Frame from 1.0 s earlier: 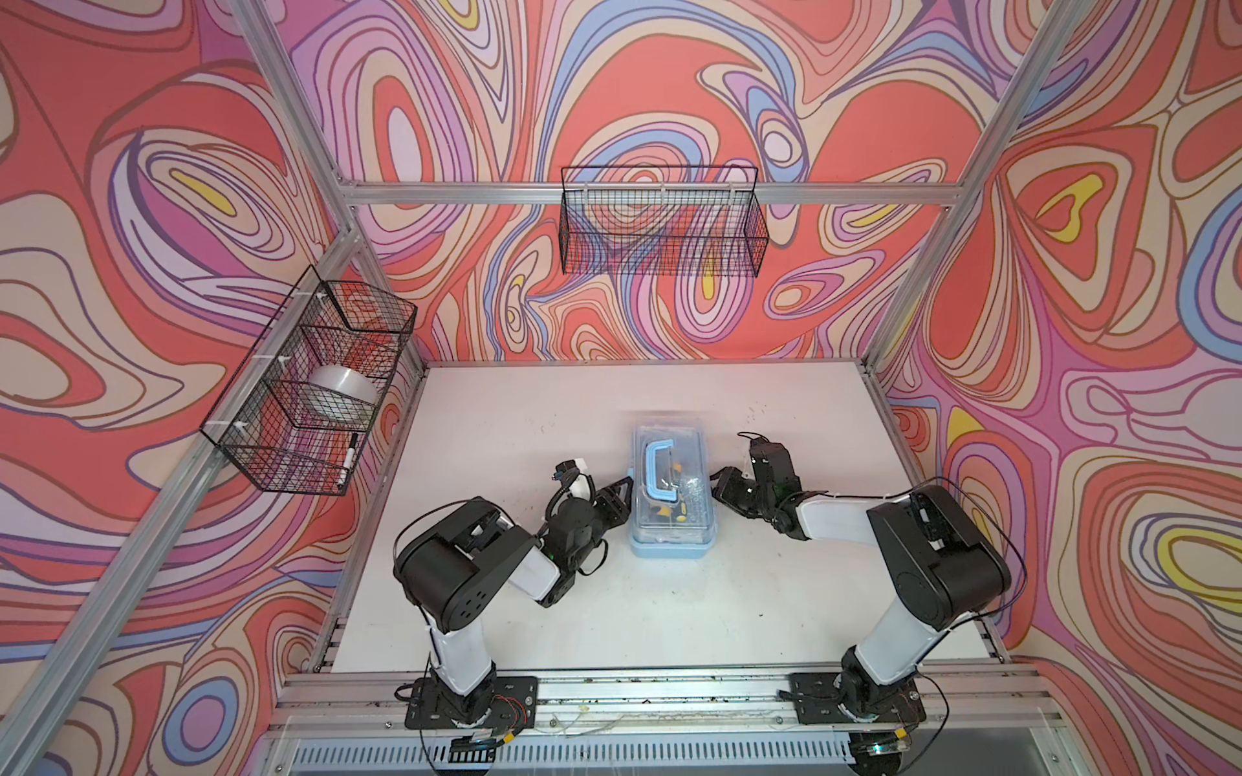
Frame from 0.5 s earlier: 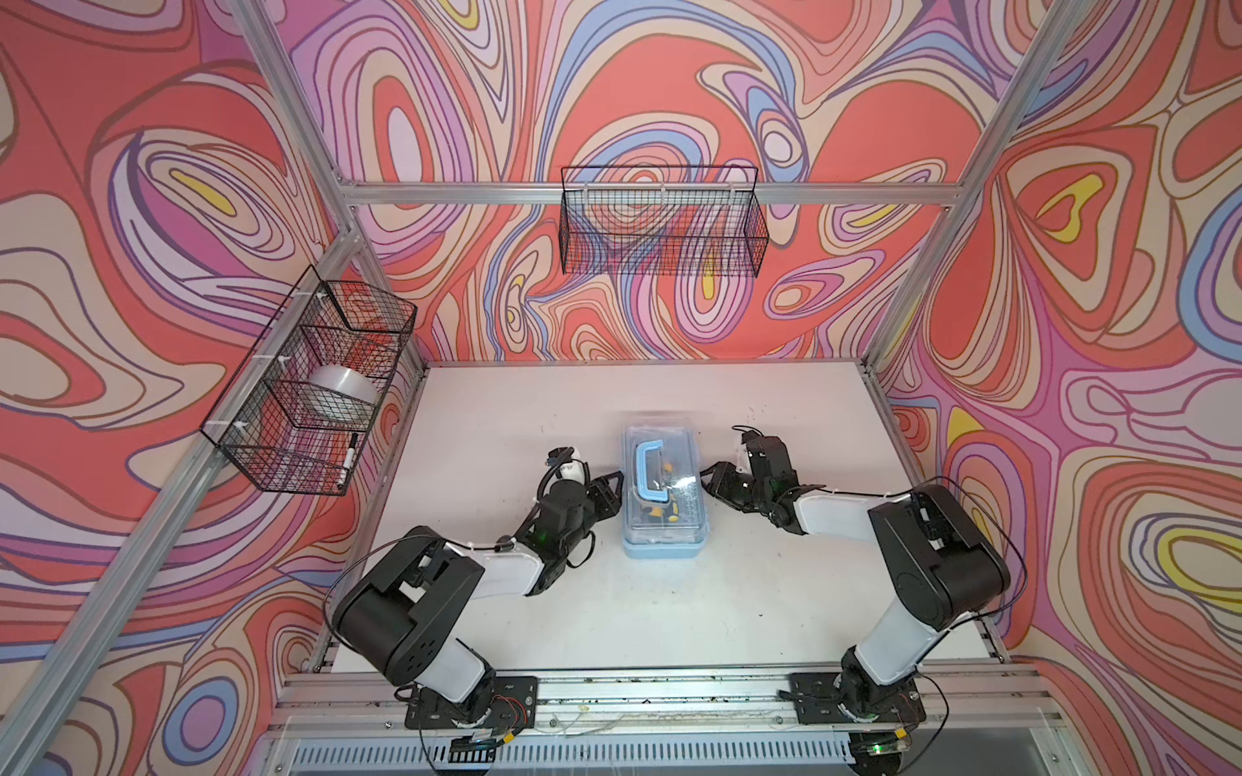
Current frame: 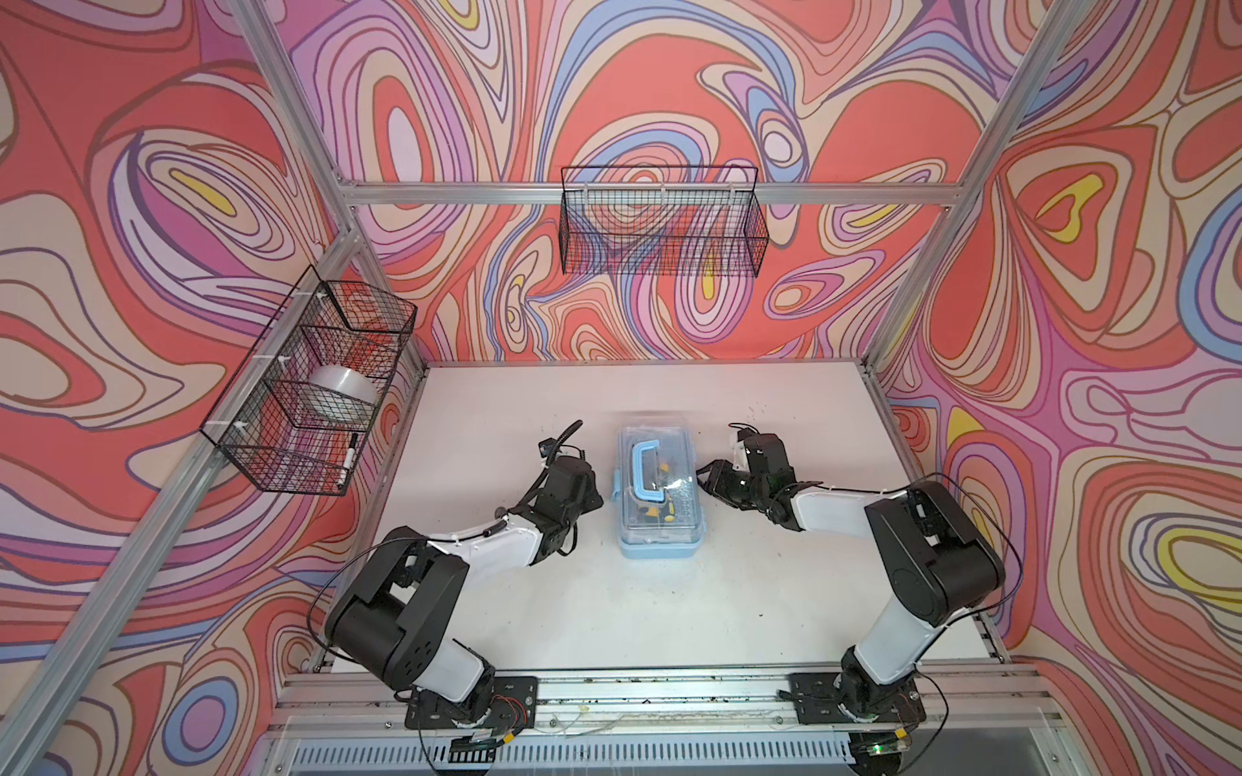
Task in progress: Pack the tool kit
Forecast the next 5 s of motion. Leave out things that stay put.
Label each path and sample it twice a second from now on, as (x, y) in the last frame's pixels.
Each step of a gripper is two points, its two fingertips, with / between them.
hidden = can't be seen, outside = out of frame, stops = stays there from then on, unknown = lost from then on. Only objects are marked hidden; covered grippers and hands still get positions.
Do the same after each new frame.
robot's left gripper: (578, 486)/(593, 480) (592, 490)/(607, 485) (599, 486)/(611, 482) (602, 488)/(614, 485) (598, 483)/(615, 480) (598, 483)/(615, 480) (599, 465)/(619, 462) (569, 459)/(596, 455) (506, 477)/(557, 469) (440, 516)/(492, 502) (444, 501)/(494, 486)
robot's right gripper: (692, 475)/(705, 483) (691, 475)/(704, 482) (688, 469)/(701, 475) (680, 460)/(693, 464) (689, 468)/(703, 472) (694, 481)/(710, 485) (706, 475)/(724, 479) (719, 458)/(746, 462) (757, 460)/(806, 467) (786, 459)/(836, 465) (792, 450)/(840, 459)

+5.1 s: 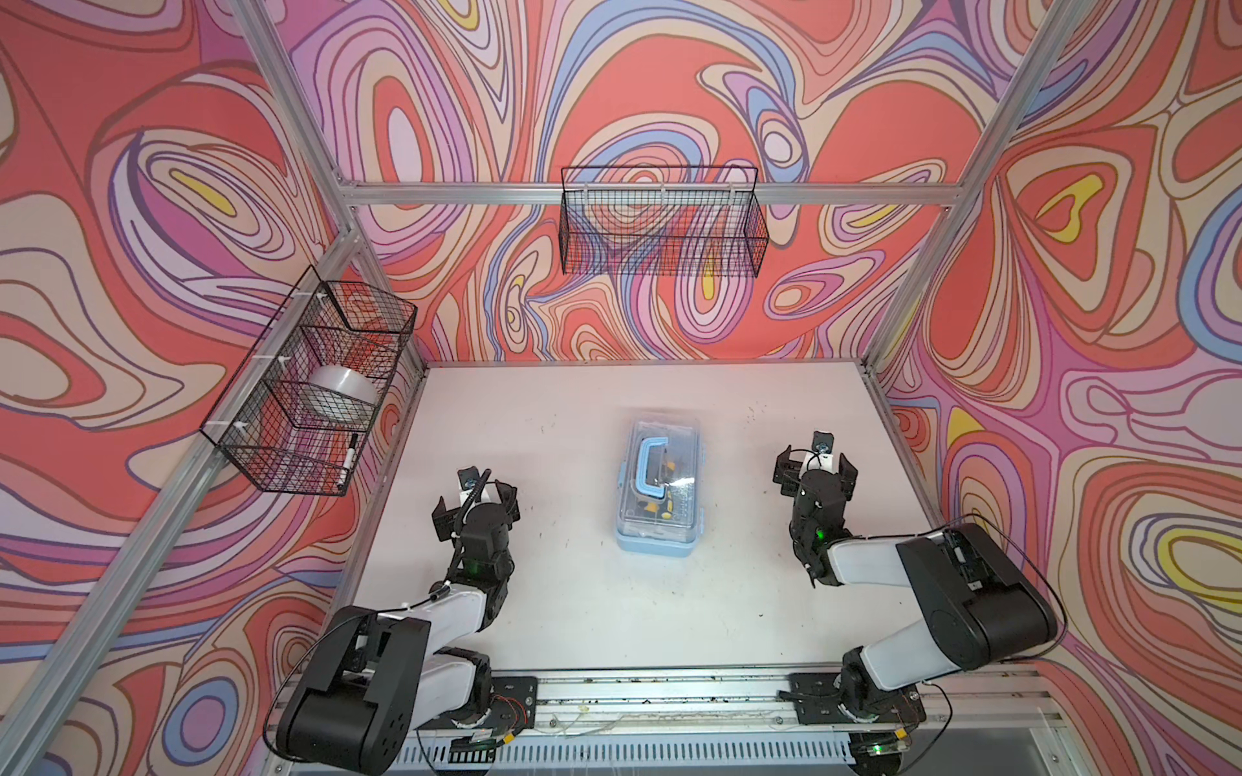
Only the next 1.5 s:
robot's left gripper: (444, 497)/(495, 483) (446, 482)/(494, 469) (464, 475)/(512, 469) (465, 473)/(513, 466)

